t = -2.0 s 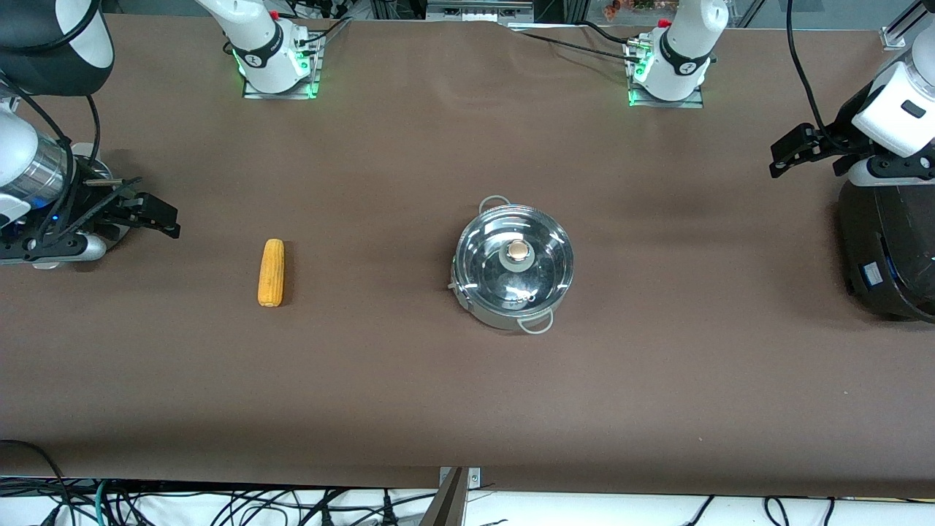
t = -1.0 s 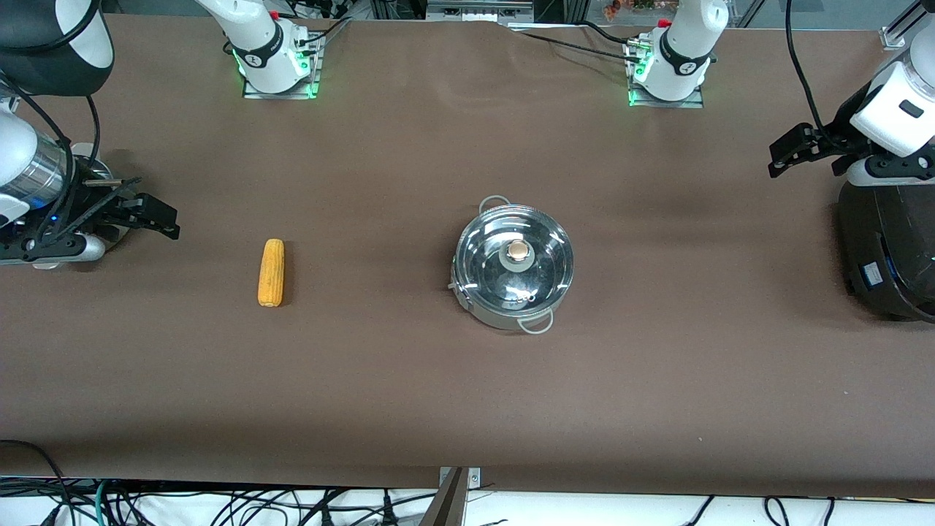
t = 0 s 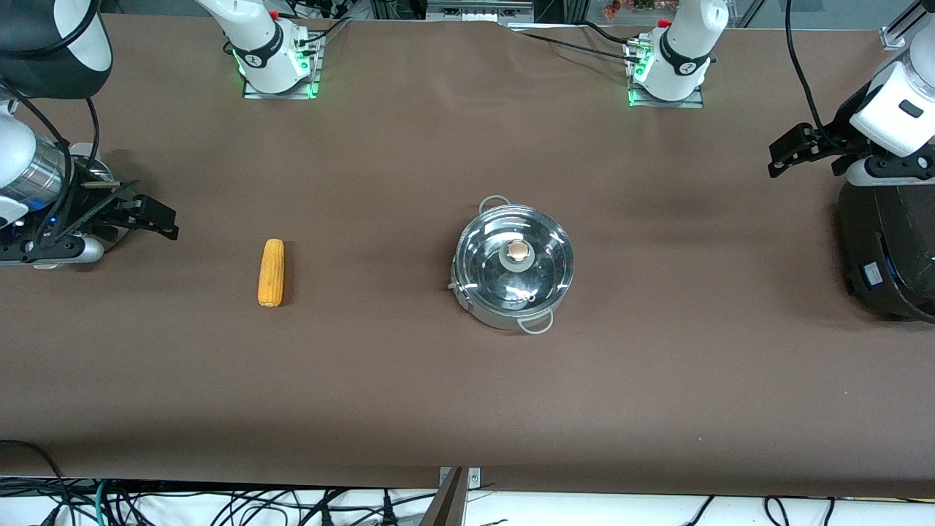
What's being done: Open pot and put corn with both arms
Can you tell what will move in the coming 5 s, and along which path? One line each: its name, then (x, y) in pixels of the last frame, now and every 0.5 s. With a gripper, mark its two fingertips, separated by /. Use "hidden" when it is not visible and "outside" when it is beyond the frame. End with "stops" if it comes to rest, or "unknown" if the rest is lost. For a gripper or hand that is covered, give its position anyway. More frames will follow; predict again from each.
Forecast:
glass pot lid with knob: (514, 259) (514, 259) (514, 259) (514, 259) (514, 259) (514, 259) (514, 259) (514, 259) (514, 259) (520, 255) (538, 243)
robot's left gripper: (773, 171)/(832, 170) (772, 171)/(831, 170) (770, 171)/(829, 170) (760, 170)/(819, 170) (697, 169)/(753, 172) (563, 206)/(615, 203) (487, 241)/(534, 238) (489, 250)/(534, 248) (490, 251)/(534, 250) (496, 252)/(535, 253) (505, 253)/(528, 254)

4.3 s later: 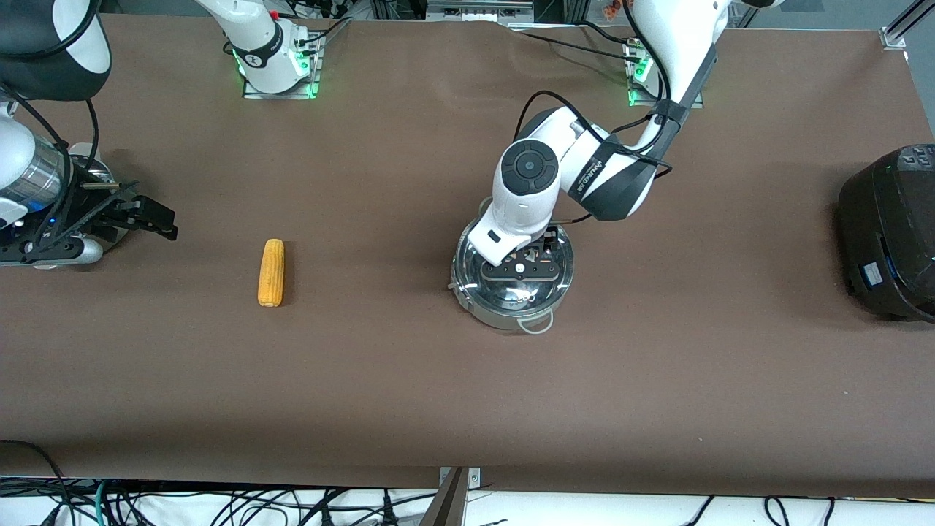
glass pot lid with knob: (514, 259) (532, 247) (549, 236) (566, 224) (664, 254) (697, 279) (696, 294) stops
robot's left gripper: (491, 250)/(535, 251) (505, 253)/(528, 254) (506, 249)/(530, 250) (553, 211)/(581, 213) (676, 246)/(704, 254) (694, 272)/(718, 281) (689, 283)/(710, 292) (687, 283)/(709, 292) (693, 280)/(733, 295) (721, 243)/(770, 256) (766, 196)/(824, 211)
robot's right gripper: (118, 237)/(173, 235) (118, 237)/(173, 235) (118, 237)/(173, 235) (118, 237)/(173, 235) (116, 237)/(171, 236) (117, 237)/(172, 236) (118, 237)/(173, 237) (139, 236)/(192, 235) (180, 238)/(229, 234) (221, 259)/(264, 256) (249, 278)/(286, 276)

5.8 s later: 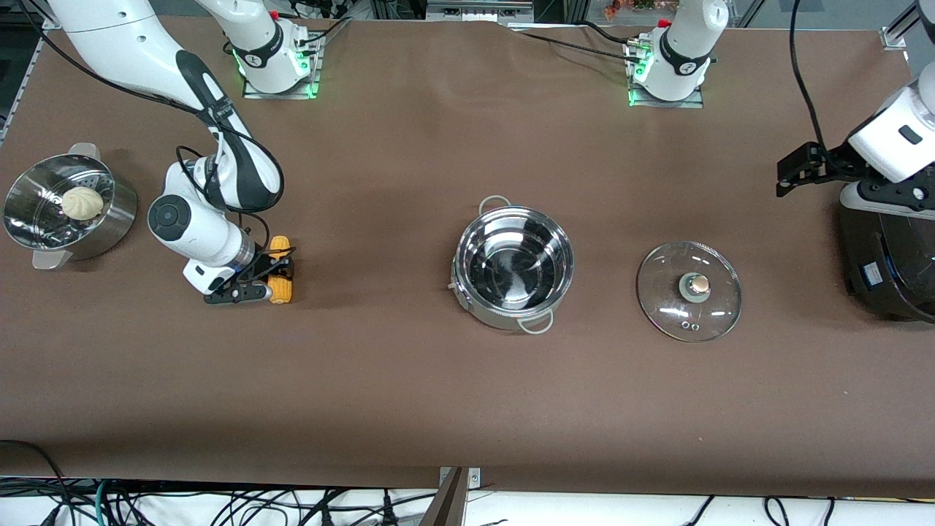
yellow corn cob: (279, 270) (275, 274) (278, 275) (318, 261) (362, 246) (423, 237) (463, 238) (494, 242) (512, 247) (512, 253) (512, 258)
robot's left gripper: (781, 191)/(843, 200) (767, 178)/(828, 182) (782, 179)/(843, 181) stops
robot's right gripper: (268, 279)/(290, 277) (270, 283)/(282, 281) (271, 287)/(282, 285) (287, 280)/(299, 278) (348, 261)/(360, 259) (416, 241)/(428, 241) (476, 233)/(488, 234) (496, 243)/(508, 243) (506, 250)/(517, 250) (507, 260)/(519, 260) (501, 262)/(518, 262)

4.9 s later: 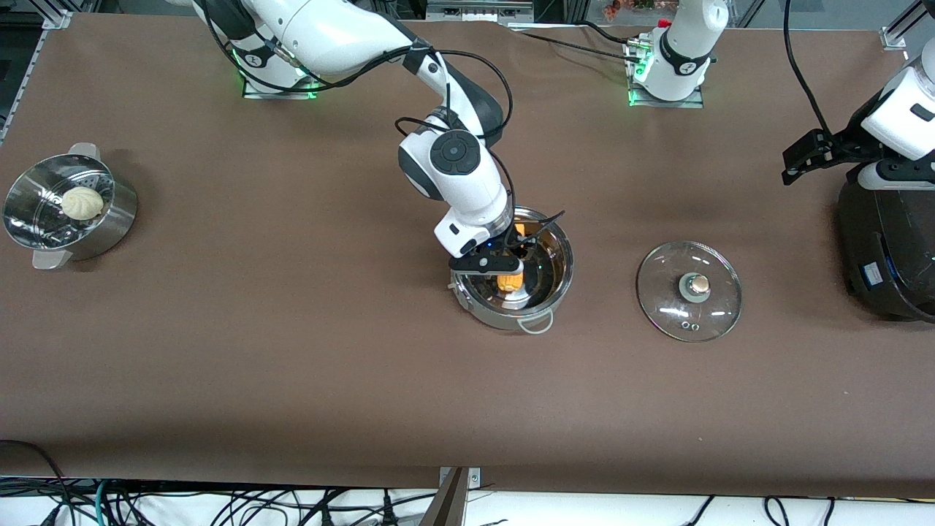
yellow corn cob: (513, 257) (512, 260) (519, 276) stops
robot's right gripper: (503, 261)/(519, 261) (497, 262)/(520, 262) (485, 258)/(519, 258) (455, 261)/(498, 261) (359, 281)/(406, 284) (288, 282)/(338, 281) (214, 258)/(267, 254) (164, 214)/(218, 210) (125, 178)/(182, 173) (121, 167)/(178, 163) (120, 167)/(178, 163)

